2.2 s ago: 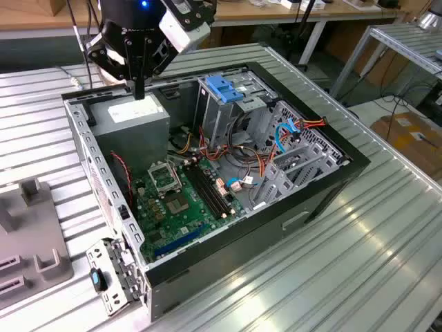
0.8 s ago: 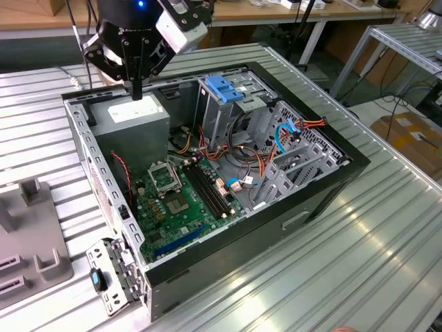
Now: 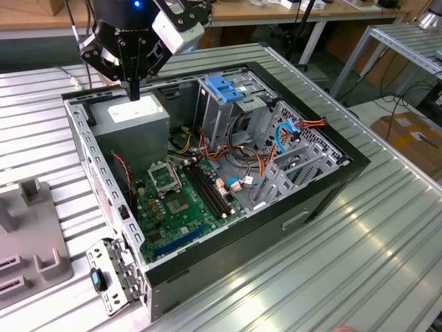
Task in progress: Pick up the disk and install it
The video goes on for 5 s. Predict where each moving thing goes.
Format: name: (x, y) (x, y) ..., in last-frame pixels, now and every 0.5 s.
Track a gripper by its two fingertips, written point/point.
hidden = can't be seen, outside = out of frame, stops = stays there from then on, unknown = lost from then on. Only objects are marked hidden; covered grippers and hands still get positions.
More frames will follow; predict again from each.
gripper: (137, 100)/(137, 100) (136, 101)/(136, 101) (136, 101)/(135, 101) (134, 101)/(134, 101) (134, 101)/(133, 101) (134, 101)/(133, 101) (132, 101)/(132, 102) (132, 101)/(132, 102) (132, 102)/(131, 102) (127, 102)/(127, 103) (123, 103)/(122, 104)

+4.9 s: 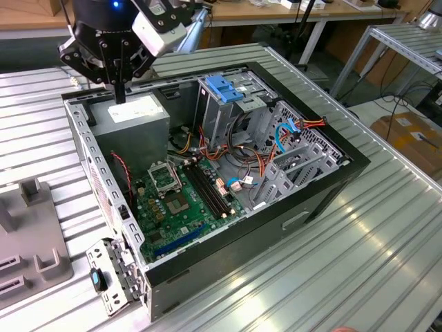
gripper: (123, 103)/(123, 103) (122, 104)/(122, 104) (122, 104)/(122, 104) (122, 104)/(122, 104) (120, 104)/(120, 104) (119, 104)/(118, 104) (116, 105)/(115, 105) (112, 106)/(112, 106) (105, 108)/(104, 108) (97, 109)/(97, 109) (94, 110)/(94, 110)

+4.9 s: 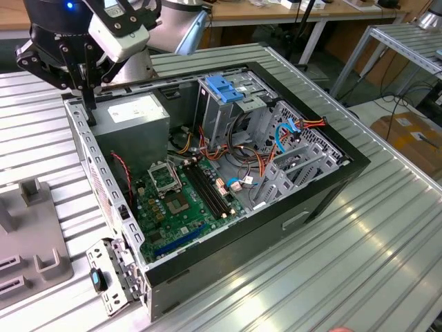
gripper: (94, 110)/(94, 110) (93, 110)/(93, 110) (93, 110)/(93, 110) (93, 110)/(93, 110) (89, 111)/(89, 111) (83, 113)/(82, 113) (76, 114)/(75, 114) (75, 114)/(74, 114) (75, 114)/(74, 114) (74, 115)/(74, 115) (65, 117)/(64, 117)

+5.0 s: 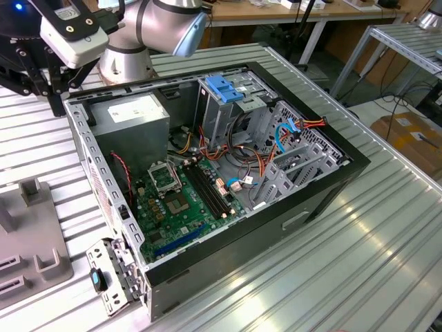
gripper: (65, 117)/(64, 117) (54, 119)/(53, 119) (41, 122)/(41, 122) (32, 125)/(32, 125) (31, 125)/(31, 125) (31, 125)/(31, 125) (30, 125)/(29, 126) (21, 128)/(21, 128) (16, 129)/(16, 129) (14, 129)/(13, 130) (9, 131)/(8, 131)

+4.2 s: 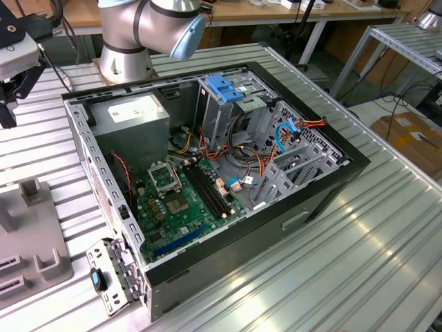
gripper: (15, 129)/(15, 129) (12, 130)/(11, 130) (9, 131)/(8, 131) (8, 131)/(8, 131) (5, 131)/(5, 131) (1, 132)/(0, 132) outside outside stops

